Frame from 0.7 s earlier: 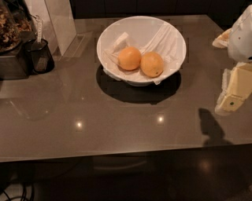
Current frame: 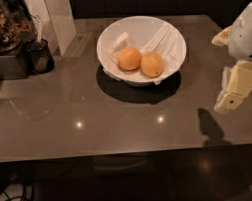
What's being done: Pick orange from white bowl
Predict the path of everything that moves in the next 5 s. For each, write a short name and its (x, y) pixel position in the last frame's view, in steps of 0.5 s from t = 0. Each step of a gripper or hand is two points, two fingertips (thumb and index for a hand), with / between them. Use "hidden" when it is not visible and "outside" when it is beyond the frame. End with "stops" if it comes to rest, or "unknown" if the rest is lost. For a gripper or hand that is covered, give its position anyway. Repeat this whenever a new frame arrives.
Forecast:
robot gripper: (219, 110)/(213, 42) (204, 91)/(197, 27) (189, 71)/(183, 15) (188, 67)/(184, 12) (184, 62)/(182, 13) (178, 56)/(178, 16) (172, 49)/(173, 27) (160, 54)/(159, 35) (153, 58)/(151, 39) (151, 61)/(149, 43) (153, 64)/(151, 47)
human hand: outside outside outside outside outside outside (123, 7)/(120, 10) (210, 17)/(207, 23) outside outside outside

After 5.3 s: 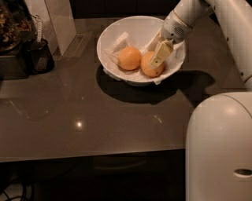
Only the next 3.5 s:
orange with dark spot: (152, 64) (152, 64) (152, 64) (152, 64) (152, 65) (153, 63) (158, 55) (161, 50)
robot gripper: (152, 67)/(149, 49) (150, 69)/(147, 51) (146, 72)/(143, 53) (144, 73)/(143, 54) (144, 73)/(143, 54) (146, 71)/(144, 52) (150, 64)/(148, 45) (153, 59)/(150, 40)

